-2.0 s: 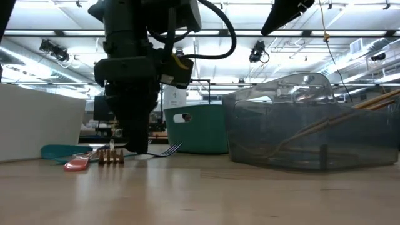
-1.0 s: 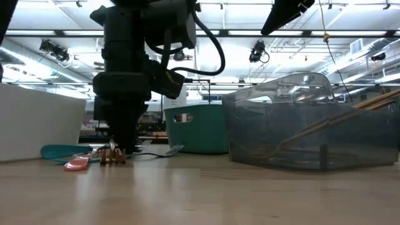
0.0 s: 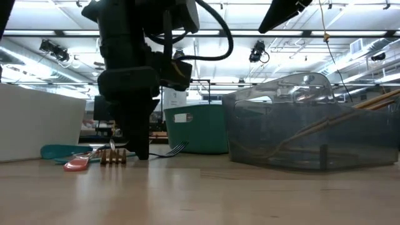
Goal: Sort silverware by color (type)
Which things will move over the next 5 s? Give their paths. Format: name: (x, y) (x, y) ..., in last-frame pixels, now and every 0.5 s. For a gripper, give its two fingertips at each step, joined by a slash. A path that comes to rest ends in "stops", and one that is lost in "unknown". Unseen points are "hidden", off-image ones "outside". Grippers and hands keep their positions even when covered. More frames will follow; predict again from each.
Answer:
fork with teal handle: (125, 155) (139, 150) (164, 126) (155, 59) (102, 12) (49, 32) (18, 47) (8, 69) hidden hidden hidden
robot's left gripper: (142, 163)/(142, 167) (152, 160)/(152, 160) (179, 147)/(179, 147) (192, 55)/(192, 54) (119, 0)/outside (77, 30)/(76, 30) (30, 51)/(30, 51) (7, 68)/(7, 68) (5, 112)/(5, 112) (0, 110)/outside (74, 85)/(75, 84)
robot's right gripper: (260, 32)/(263, 32) (261, 32)/(263, 33) (261, 32)/(263, 33) (261, 32)/(263, 33) (260, 32)/(263, 33) (252, 26)/(255, 26) (232, 25)/(235, 25) (219, 27)/(221, 28) stops

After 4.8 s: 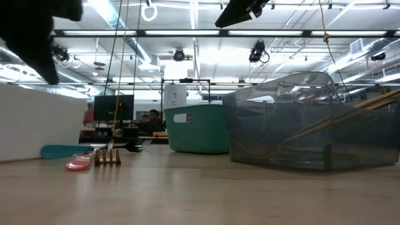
silver fork: (121, 146) (121, 146) (121, 146) (121, 146) (125, 147) (149, 133) (186, 111) (208, 97) hidden hidden hidden
robot's left gripper: (54, 84)/(54, 82) (97, 93)/(98, 94) (127, 118)/(128, 119) (124, 140)/(126, 141) (124, 151)/(127, 151) (146, 141)/(146, 141) (196, 93)/(196, 93) (221, 100)/(221, 100) (221, 120)/(221, 120) (216, 106)/(218, 104) (188, 83)/(189, 82)
robot's right gripper: (217, 25)/(220, 26) (225, 34)/(228, 37) (244, 41)/(246, 43) (253, 38)/(255, 41) (253, 38)/(254, 40) (252, 37)/(253, 39) (248, 40)/(251, 41) (247, 42)/(250, 43) (247, 42)/(250, 43) (250, 52)/(253, 52) (253, 64)/(255, 63)

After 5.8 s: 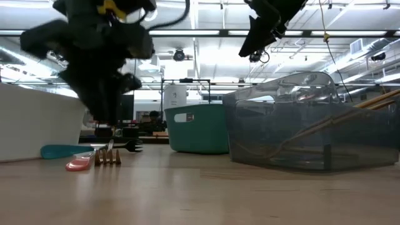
gold fork: (107, 156) (106, 156) (102, 157) (112, 155) (110, 142) (121, 113) (153, 60) (178, 19) (190, 3) (193, 2) (203, 2)
fork with red handle: (89, 157) (87, 158) (78, 159) (71, 158) stops
white plastic bin: (38, 123) (36, 124) (27, 125) (19, 119) stops
robot's left gripper: (114, 124)/(106, 122) (121, 136)/(108, 136) (115, 159)/(101, 161) (108, 159)/(104, 159) (108, 148)/(104, 149) (111, 131)/(108, 132) (158, 86)/(156, 87) outside outside outside outside
robot's right gripper: (241, 55)/(243, 56) (238, 56)/(240, 56) (237, 55)/(240, 56) (237, 55)/(239, 56) (236, 54)/(239, 55) (236, 54)/(238, 55) (236, 48)/(237, 49) outside outside outside outside

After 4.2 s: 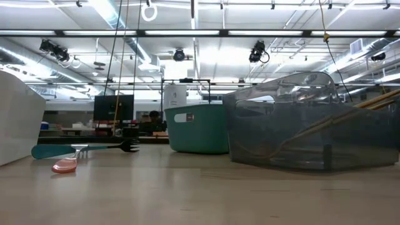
gold fork: (193, 2) (194, 1) (213, 2) (246, 27) (280, 49) (314, 67) (348, 86) (339, 106) (332, 122) stops
robot's left gripper: outside outside outside (83, 56)/(71, 53) (18, 85)/(1, 81) (15, 87)/outside (15, 87)/outside (12, 80)/outside (33, 47)/(16, 37) (1, 77)/outside (3, 89)/outside
robot's right gripper: outside outside outside (230, 16)/(229, 18) (301, 70)/(299, 71) (331, 83)/(327, 84) (357, 93)/(352, 95) (348, 93)/(338, 95) (284, 63)/(280, 64) (238, 40)/(237, 40) (224, 34)/(226, 34)

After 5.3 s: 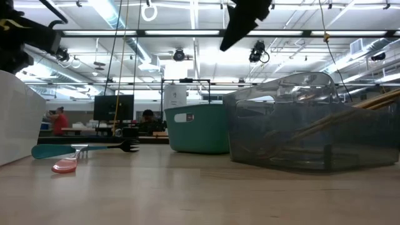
fork with red handle: (71, 158) (72, 158) (73, 158) (75, 158) (82, 158) (88, 158) (89, 159) (89, 159) (89, 159) (89, 159) (96, 148)
fork with teal handle: (87, 149) (88, 149) (88, 149) (92, 149) (103, 149) (117, 151) (122, 153) stops
white plastic bin: (16, 119) (19, 119) (22, 120) (26, 121) (34, 122) (40, 123) (41, 124) (41, 124) (40, 124) stops
robot's left gripper: outside (36, 104)/(29, 104) (47, 109)/(43, 109) (61, 117)/(59, 118) (72, 117)/(69, 117) (89, 110)/(86, 112) (103, 87)/(97, 89) (139, 97)/(135, 93) (128, 135)/(107, 136) (116, 156)/(85, 160) (92, 170)/(86, 171)
robot's right gripper: (223, 49)/(224, 48) (224, 55)/(225, 54) (224, 55)/(225, 53) (223, 55)/(224, 53) (223, 55)/(224, 53) (222, 54)/(223, 52) (228, 58)/(229, 56) (243, 56)/(243, 55) (239, 54)/(239, 52) (236, 53)/(237, 51) (235, 52)/(236, 51)

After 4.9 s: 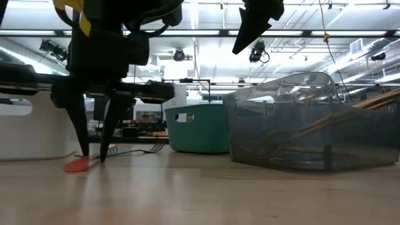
fork with red handle: (91, 159) (117, 103) (143, 47) (164, 2) hidden hidden hidden hidden hidden (194, 5) (200, 45)
robot's left gripper: (96, 170)/(82, 171) (117, 138)/(115, 139) (167, 37)/(166, 38) outside outside outside outside outside outside outside outside
robot's right gripper: (235, 52)/(236, 51) (246, 55)/(246, 53) (232, 41)/(232, 40) outside outside outside outside outside outside outside (199, 61)/(199, 60)

